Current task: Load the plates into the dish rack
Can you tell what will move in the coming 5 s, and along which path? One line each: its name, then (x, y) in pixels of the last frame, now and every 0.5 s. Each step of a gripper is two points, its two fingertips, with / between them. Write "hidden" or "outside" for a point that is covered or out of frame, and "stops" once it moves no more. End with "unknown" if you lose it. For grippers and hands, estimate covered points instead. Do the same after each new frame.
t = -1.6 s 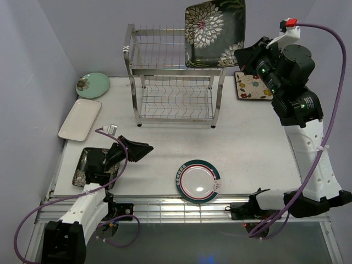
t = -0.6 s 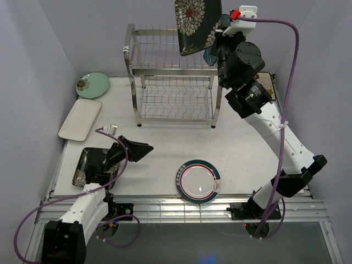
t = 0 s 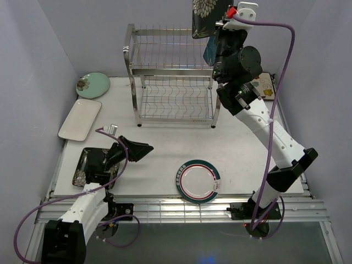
black square floral plate: (212, 8) (211, 13) (210, 19) (209, 23) (206, 30) (207, 31) (208, 32) (208, 32) (208, 32) (210, 32) (211, 33)
robot's right gripper: (231, 12)/(233, 13) (228, 15)/(230, 15) (221, 21)/(222, 22) (216, 28)/(217, 28) (212, 39)/(213, 39) (215, 41)/(216, 41) (216, 40)/(220, 40) (216, 39)/(222, 39) (217, 37)/(225, 38) (225, 28)/(235, 29) (223, 28)/(238, 30)

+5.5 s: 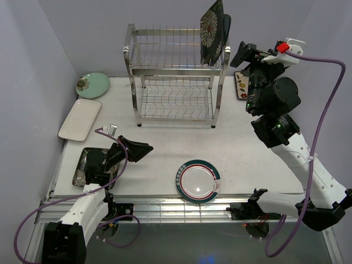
round white plate with green and red rim: (198, 182) (198, 182) (198, 182) (198, 182) (198, 182) (199, 182) (199, 183) (195, 173) (196, 174) (198, 178) (197, 174)
robot's left gripper: (148, 144)/(153, 147) (148, 144)/(153, 147) (155, 147)/(161, 147) (161, 159)/(171, 158) (165, 169)/(176, 169) (178, 173)/(186, 174) (184, 177)/(184, 177) (175, 164)/(175, 164) (180, 171)/(180, 171) (181, 169)/(181, 169) (174, 161)/(183, 165)
robot's right gripper: (242, 42)/(269, 49) (226, 102)/(248, 106) (216, 133)/(233, 137) (209, 153)/(223, 156) (206, 162)/(219, 164) (206, 161)/(219, 162) (207, 160)/(220, 160) (206, 160)/(217, 158) (205, 155)/(215, 151) (204, 158)/(206, 157) (206, 157)/(207, 157)

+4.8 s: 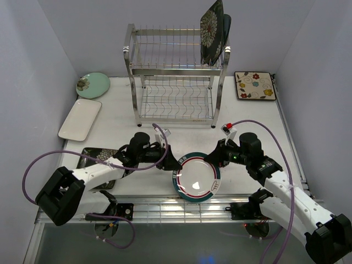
round white plate with green and red rim: (196, 177) (197, 167) (191, 150) (191, 146) (192, 143) (191, 144) (192, 145) (190, 144) stops
robot's left gripper: (178, 165)/(182, 168) (163, 147)/(174, 152) (161, 147)/(173, 155) (165, 147)/(178, 160) (180, 146)/(189, 166) (177, 139)/(188, 159) (183, 148)/(188, 159) (183, 148)/(188, 158) (186, 153)/(188, 159) (186, 152)/(189, 160) (190, 162)/(190, 162)
robot's right gripper: (204, 158)/(205, 158) (208, 151)/(208, 151) (207, 141)/(207, 141) (207, 141)/(208, 142) (208, 131)/(208, 131) (205, 134)/(206, 135) (207, 135)/(208, 136) (205, 135)/(206, 135) stops

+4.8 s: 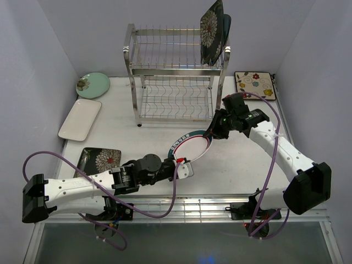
round white plate with green and red rim: (190, 147) (189, 145) (186, 143) (182, 128) (184, 101) (190, 61) (195, 27) (201, 24) (201, 22) (197, 22) (193, 23)
robot's left gripper: (190, 161)/(190, 161) (189, 160)/(189, 160) (186, 158)/(186, 158) (180, 143)/(180, 143) (179, 116)/(179, 116) (200, 78)/(200, 78) (200, 40)/(200, 40) (208, 35)/(208, 35) (205, 29)/(205, 29) (201, 32)/(201, 32) (196, 27)/(196, 27)
robot's right gripper: (204, 136)/(204, 136) (201, 134)/(207, 137) (206, 125)/(222, 131) (230, 122)/(247, 127) (225, 121)/(241, 127) (228, 121)/(245, 127) stops

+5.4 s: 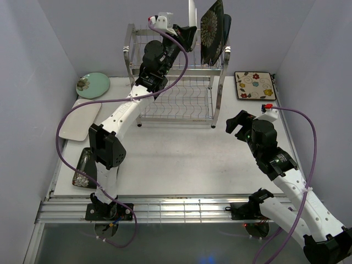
round white plate with green and red rim: (193, 23) (197, 24) (201, 26) (199, 24) (197, 23) (196, 32) (197, 35) (198, 35) (198, 35) (199, 34) (201, 32)
robot's left gripper: (196, 27)/(196, 27) (196, 25)/(196, 25) (205, 29)/(205, 29) (201, 28)/(201, 28) (199, 21)/(199, 21) (199, 38)/(199, 38) (199, 39)/(199, 39) (197, 38)/(205, 39) (199, 38)/(207, 40) (198, 39)/(208, 40) (199, 31)/(200, 30)

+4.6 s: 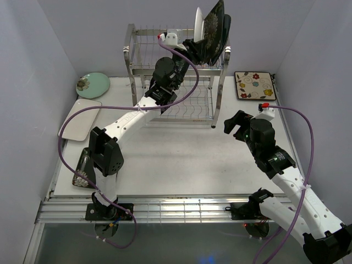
round white plate with green and red rim: (199, 35) (202, 32) (204, 29) (202, 32) (200, 35) (199, 37) (200, 37) (202, 38) stops
robot's left gripper: (197, 39)/(207, 39) (202, 28)/(204, 28) (207, 29)/(208, 29) (205, 33)/(206, 33) (203, 36)/(205, 36) (197, 37)/(201, 37) (194, 37)/(206, 38) (193, 37)/(211, 39) (176, 36)/(197, 37) (165, 46)/(185, 45) (141, 83)/(160, 83)

